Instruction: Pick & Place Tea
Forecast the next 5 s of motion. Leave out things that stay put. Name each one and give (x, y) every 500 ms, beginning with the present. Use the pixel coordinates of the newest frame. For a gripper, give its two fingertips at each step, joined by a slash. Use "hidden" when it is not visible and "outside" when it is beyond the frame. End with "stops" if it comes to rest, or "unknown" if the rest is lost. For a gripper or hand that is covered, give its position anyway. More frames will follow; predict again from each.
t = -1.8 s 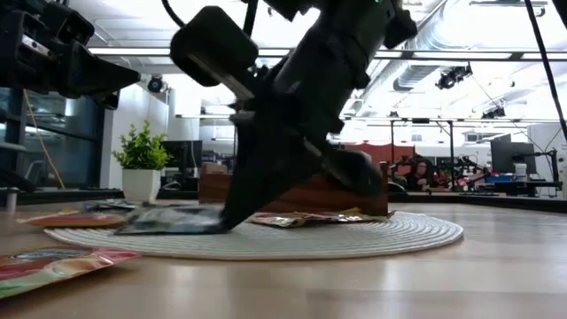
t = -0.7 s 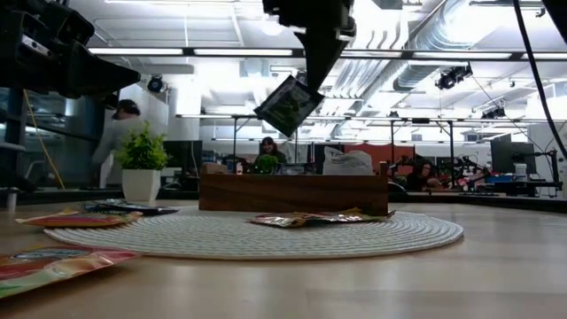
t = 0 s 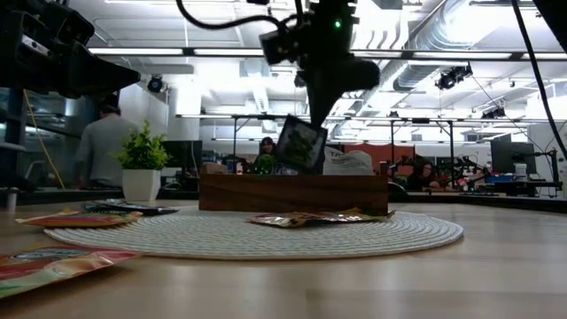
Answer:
dark green tea packet: (301, 144) (298, 154) (295, 163) (297, 170) (292, 170) (290, 176) (289, 181) stops
robot's right gripper: (317, 126)/(317, 126) (315, 141)/(315, 141) (312, 150)/(312, 150) (315, 156)/(315, 156) (310, 158)/(308, 156) (313, 148)/(310, 144) (333, 108)/(332, 116) (396, 123)/(371, 139) (342, 169)/(320, 159) (323, 216)/(300, 194) (317, 226)/(294, 202)

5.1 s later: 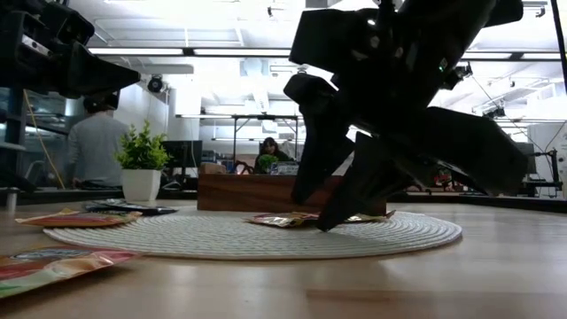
yellow tea packet: (289, 220) (287, 220) (283, 219) (283, 207) (277, 172) (261, 106) (251, 117) (242, 128) (245, 146) (248, 155) (250, 165)
robot's right gripper: (316, 225)/(293, 202) (310, 228)/(289, 204) (298, 229)/(284, 212) (293, 223)/(293, 222) (269, 129)/(269, 129) (251, 69)/(251, 69) (246, 83)/(246, 83) (234, 99)/(234, 99) (238, 125)/(238, 125) (243, 129)/(243, 129) (243, 145)/(243, 145)

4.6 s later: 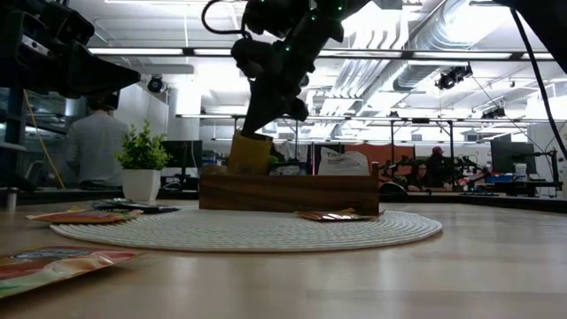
yellow tea packet: (249, 156) (250, 168) (251, 174) (252, 174) (252, 173) (250, 169) (249, 171) (252, 165) (256, 156) (255, 159) (251, 171)
robot's right gripper: (244, 132)/(244, 132) (245, 146)/(245, 146) (256, 152)/(256, 152) (258, 153)/(258, 153) (257, 152)/(257, 152) (251, 148)/(251, 148) (259, 153)/(260, 153) (256, 141)/(256, 141) (262, 133)/(262, 133) (256, 140)/(256, 140) (254, 144)/(256, 144)

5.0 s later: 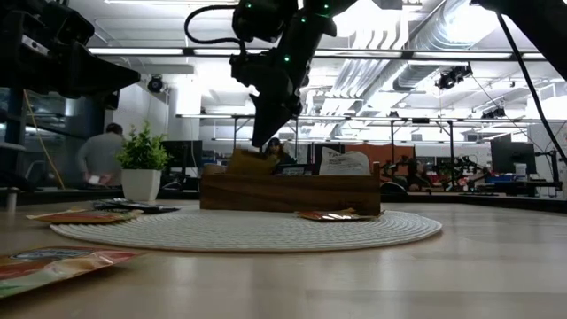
yellow tea packet: (251, 171) (243, 178) (243, 178) (243, 178) (243, 178) (243, 178) (241, 178) stops
orange and red tea packet: (338, 215) (338, 215) (338, 215) (338, 215) (338, 215) (338, 215) (333, 215) (328, 215) (324, 215) stops
round woven placemat: (245, 229) (245, 229) (245, 229) (245, 229) (245, 229) (245, 229) (241, 228) (237, 227) (234, 227) stops
robot's right gripper: (254, 144)/(256, 144) (251, 134)/(258, 135) (263, 100)/(271, 112) (344, 106)/(355, 121) (371, 168)/(390, 183) (373, 189)/(399, 206) (359, 190)/(395, 213) (338, 192)/(374, 217) (332, 187)/(369, 212) (332, 187)/(369, 213) (327, 194)/(365, 220)

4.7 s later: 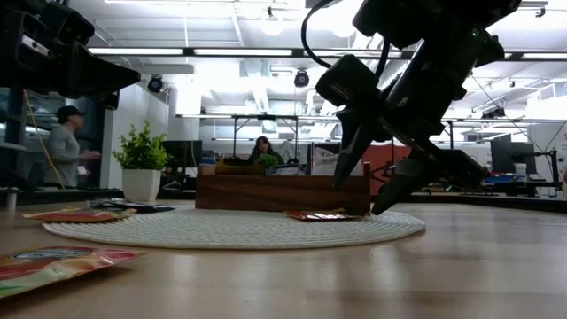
yellow tea packet: (237, 178) (236, 178) (234, 178) (231, 178) (231, 178) (231, 178) (231, 178) (231, 178) (229, 178) (225, 180) (222, 182)
orange and red tea packet: (324, 215) (320, 215) (315, 214) (309, 213) (301, 206) (278, 135) (247, 98) (235, 130) (236, 149) (234, 154) (235, 160)
robot's right gripper: (332, 187)/(369, 213) (325, 196)/(363, 222) (337, 206)/(358, 219) (341, 209)/(346, 212) (337, 203)/(337, 203) (295, 109)/(295, 109) (265, 74)/(265, 74) (246, 111)/(246, 111) (250, 130)/(250, 130) (247, 140)/(247, 140) (250, 145)/(250, 145)

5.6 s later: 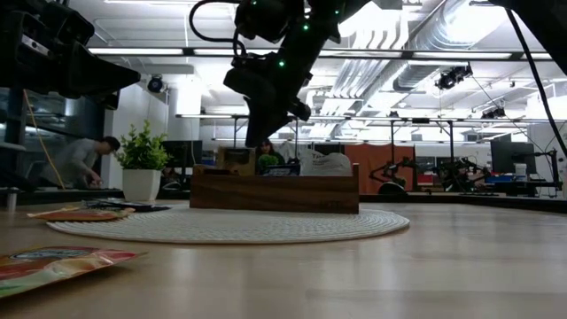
robot's right gripper: (247, 145)/(249, 145) (236, 129)/(246, 132) (228, 81)/(237, 90) (288, 49)/(288, 49) (339, 54)/(340, 54) (395, 50)/(395, 50) (425, 58)/(425, 58) (433, 62)/(433, 62) (435, 81)/(435, 81) (448, 102)/(448, 102) (448, 87)/(448, 87)

